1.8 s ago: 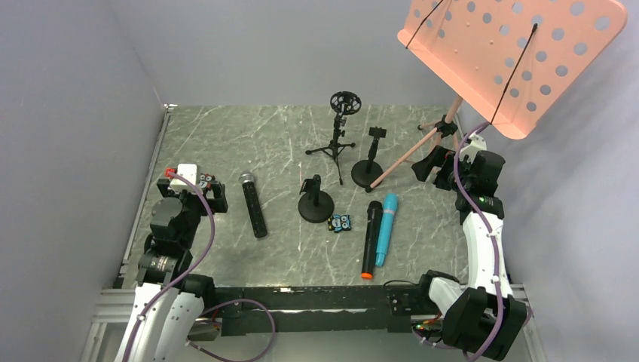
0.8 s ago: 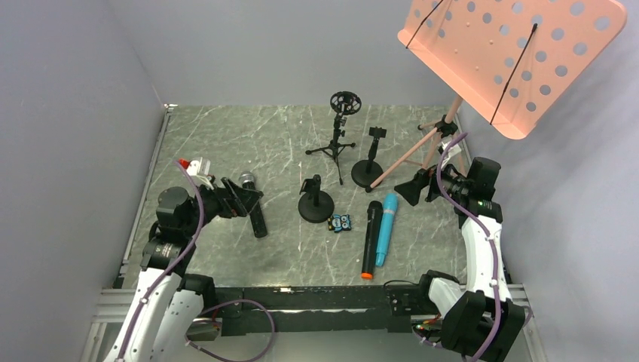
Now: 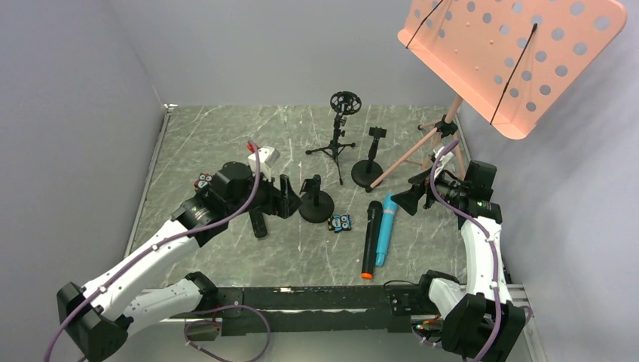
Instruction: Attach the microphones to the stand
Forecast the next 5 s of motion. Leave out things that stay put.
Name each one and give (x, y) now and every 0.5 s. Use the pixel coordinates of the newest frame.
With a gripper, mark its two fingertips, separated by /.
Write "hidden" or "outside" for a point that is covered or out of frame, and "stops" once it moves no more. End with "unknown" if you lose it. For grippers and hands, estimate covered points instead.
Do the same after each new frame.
black round-base microphone stand: (316, 202) (316, 202) (316, 202) (312, 232) (313, 241) stops
robot's left gripper: (281, 193)/(302, 201) (295, 184)/(304, 188) (306, 183)/(306, 183) (303, 200)/(303, 200) (309, 210)/(309, 210) (305, 210)/(305, 210) (301, 201)/(305, 209) (269, 181)/(291, 205) (256, 193)/(280, 213) (252, 195)/(276, 213) (266, 189)/(286, 209)
robot's right gripper: (392, 196)/(409, 180) (392, 197)/(408, 180) (391, 198)/(408, 181) (391, 198)/(408, 181) (391, 198)/(408, 181) (391, 199)/(407, 182) (391, 199)/(407, 183) (391, 200)/(408, 187) (382, 209)/(404, 199) (379, 204)/(401, 193) (382, 207)/(406, 201)

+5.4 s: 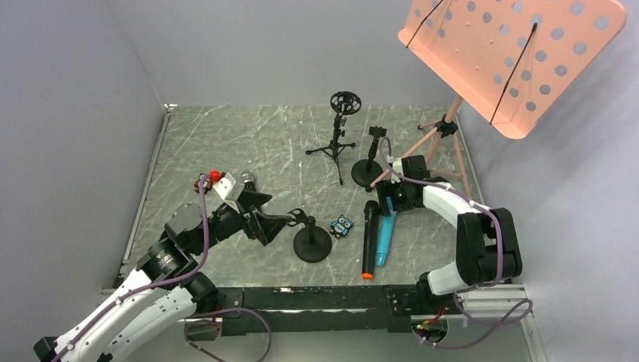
blue microphone: (385, 230) (391, 226) (392, 198) (387, 167) (381, 169) (369, 179) (346, 200) (342, 203) stops
robot's left gripper: (272, 197)/(291, 216) (279, 202)/(295, 222) (313, 195)/(327, 217) (367, 191)/(384, 210) (385, 188)/(396, 197) (373, 196)/(378, 205) (337, 215)/(338, 227) (333, 220)/(333, 231) stops
robot's right gripper: (381, 211)/(403, 206) (384, 207)/(397, 204) (382, 180)/(395, 174) (376, 145)/(388, 137) (373, 148)/(384, 141) (372, 183)/(383, 155) (376, 213)/(375, 175) (355, 222)/(343, 185) (350, 223)/(338, 193) (346, 220)/(336, 194) (342, 213)/(334, 191)

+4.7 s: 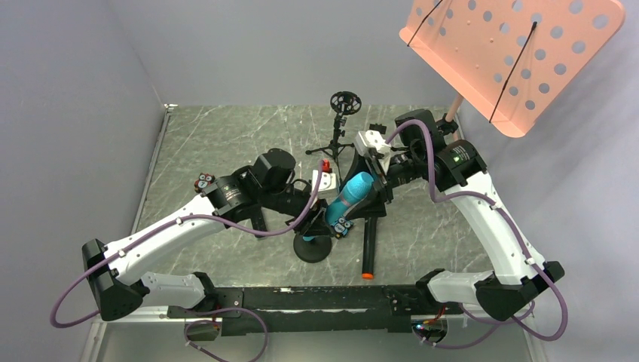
blue microphone: (341, 203) (339, 201) (342, 199) (341, 195) (339, 190) (333, 187) (331, 187) (329, 188) (327, 192) (324, 197) (320, 204)
robot's left gripper: (335, 223)/(335, 234) (335, 221)/(336, 232) (325, 200)/(330, 226) (298, 197)/(308, 223) (275, 205)/(278, 212) (286, 212)/(287, 217) (292, 215)/(293, 220) (294, 214)/(295, 222) (298, 213)/(298, 222) (297, 214)/(297, 222) (295, 209)/(296, 230)
robot's right gripper: (344, 218)/(335, 194) (341, 208)/(335, 191) (342, 203)/(337, 187) (345, 198)/(342, 182) (338, 193)/(335, 177) (332, 191)/(329, 175) (330, 189)/(327, 173) (328, 192)/(325, 176) (326, 197)/(323, 181) (324, 204)/(321, 188) (322, 212)/(318, 196)

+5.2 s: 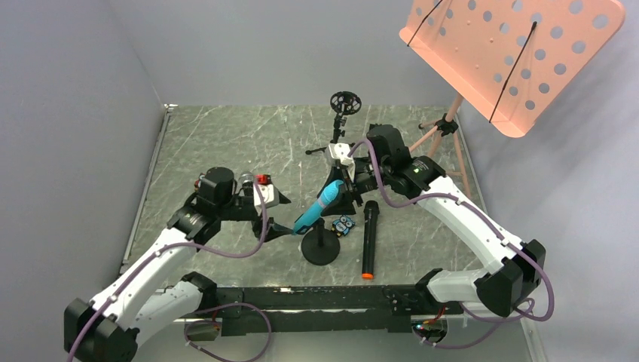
blue microphone: (318, 207) (311, 210) (304, 216) (306, 218) (307, 218) (308, 217) (309, 217) (309, 217) (309, 217) (309, 217) (306, 209)
robot's left gripper: (290, 202)/(293, 231) (271, 200)/(283, 230) (272, 206)/(285, 233) (279, 208)/(289, 235) (289, 209)/(295, 240) (301, 206)/(308, 238) (304, 206)/(311, 235) (304, 205)/(312, 234) (305, 209)/(312, 232) (308, 208)/(315, 233) (310, 216)/(313, 229)
robot's right gripper: (321, 213)/(317, 197) (313, 217)/(309, 202) (304, 223)/(300, 208) (313, 233)/(305, 206) (329, 219)/(325, 191) (355, 235)/(352, 206) (360, 232)/(358, 202) (362, 231)/(360, 201) stops

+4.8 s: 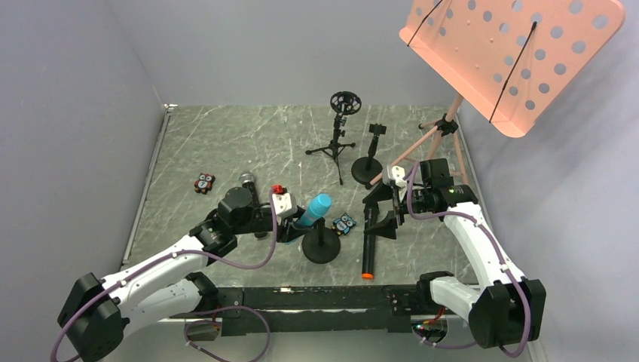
blue microphone: (310, 216) (298, 194) (268, 146) (232, 118) (202, 114) (190, 121) stops
black round-base microphone stand: (321, 240) (299, 226) (275, 179) (241, 148) (211, 142) (205, 144) stops
robot's left gripper: (311, 217)/(313, 228) (300, 192)/(305, 202) (275, 143)/(284, 150) (227, 107)/(239, 110) (193, 109)/(204, 111) (186, 107)/(204, 110) (166, 101)/(197, 104) (162, 125)/(193, 119) (219, 163)/(242, 165) (282, 154)/(303, 160) (320, 131)/(336, 142)
robot's right gripper: (364, 230)/(363, 201) (365, 230)/(364, 201) (365, 231)/(364, 201) (365, 232)/(364, 202) (365, 233)/(364, 203) (365, 233)/(363, 203) (365, 233)/(364, 204) (368, 229)/(368, 198) (375, 217)/(381, 187) stops

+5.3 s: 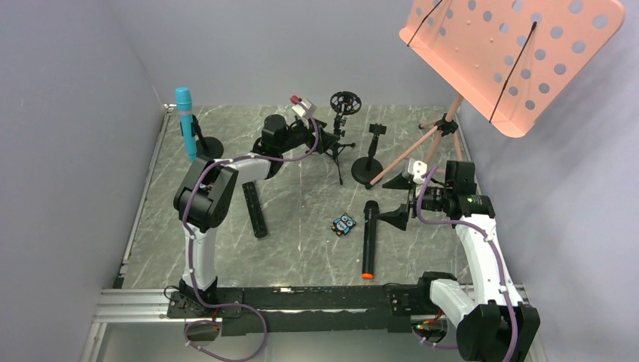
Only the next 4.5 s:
black tripod stand with shock mount: (337, 133) (337, 133) (337, 133) (338, 132) (316, 144) (309, 178) (312, 191) stops
robot's left gripper: (327, 125)/(339, 138) (334, 122)/(344, 133) (339, 120)/(346, 126) (342, 122)/(344, 124) (320, 134)/(324, 137) (309, 168)/(313, 172) (311, 183)/(317, 190) (285, 178)/(307, 195) (248, 196)/(272, 196) (243, 206)/(266, 199)

